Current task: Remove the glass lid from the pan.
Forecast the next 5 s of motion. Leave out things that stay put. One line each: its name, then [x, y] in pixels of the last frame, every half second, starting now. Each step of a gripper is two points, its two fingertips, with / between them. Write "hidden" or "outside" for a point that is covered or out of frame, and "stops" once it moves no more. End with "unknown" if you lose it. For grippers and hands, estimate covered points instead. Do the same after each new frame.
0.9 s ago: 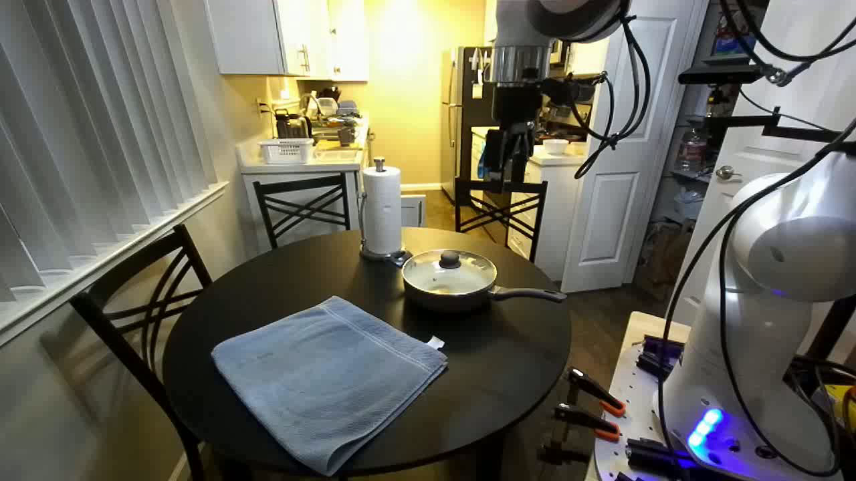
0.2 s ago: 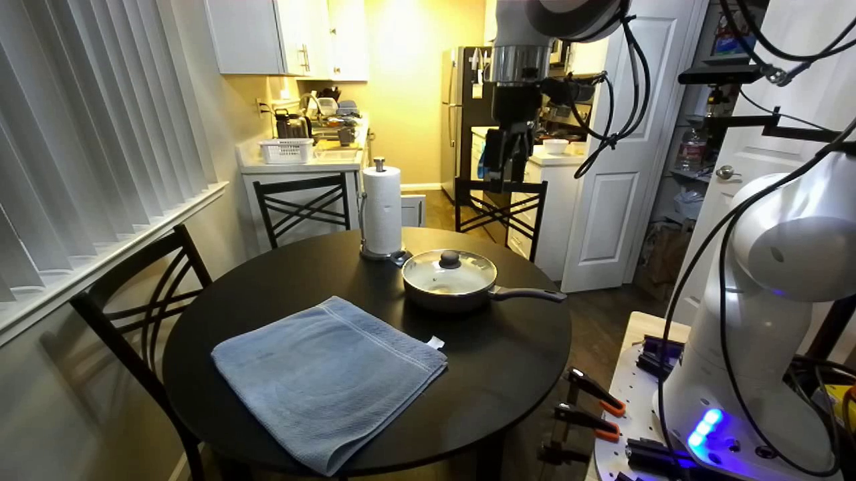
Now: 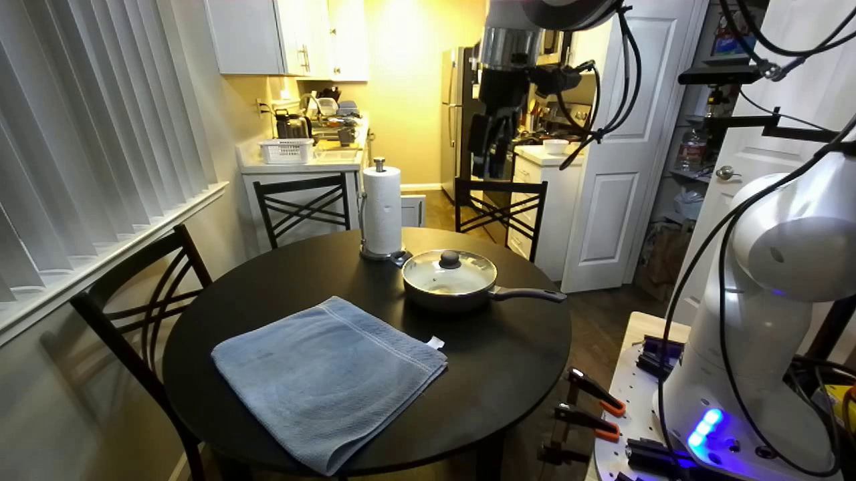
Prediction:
gripper: [499, 164]/[479, 176] [450, 137]/[429, 152] [467, 183]/[447, 196] [480, 214]/[461, 222] [484, 217]/[465, 225] [473, 224]/[454, 233] [465, 236]/[446, 246] [460, 246]/[441, 257] [459, 252]/[438, 260] stops

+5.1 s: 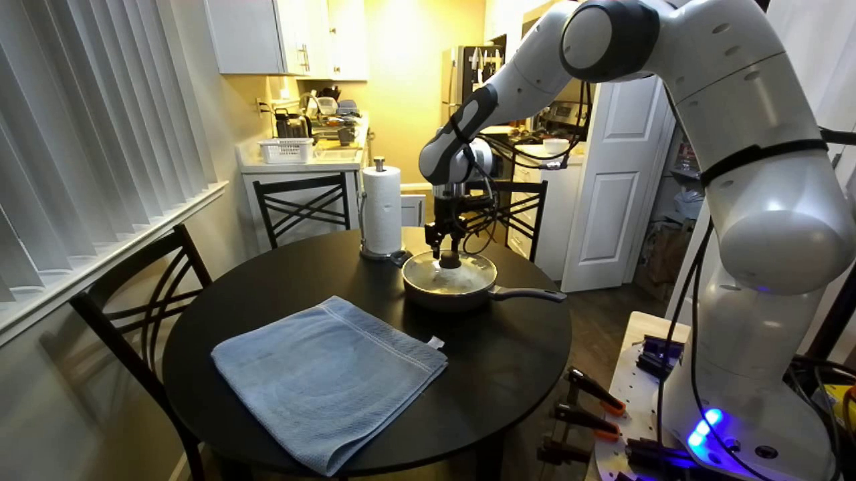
glass lid with black knob: [449, 271] [449, 271] [449, 271] [449, 271] [449, 271] [449, 272] [447, 272] [436, 265] [425, 257] [393, 284] [357, 317]
gripper: [454, 253]/[437, 258] [456, 251]/[435, 257] [460, 251]/[437, 258] [463, 254]/[441, 261] [464, 256]/[442, 264] [459, 258]/[442, 265] [457, 259]/[444, 264] [454, 241]/[442, 247] [434, 237]/[424, 246] [398, 259]/[392, 271] [362, 292]/[359, 307]

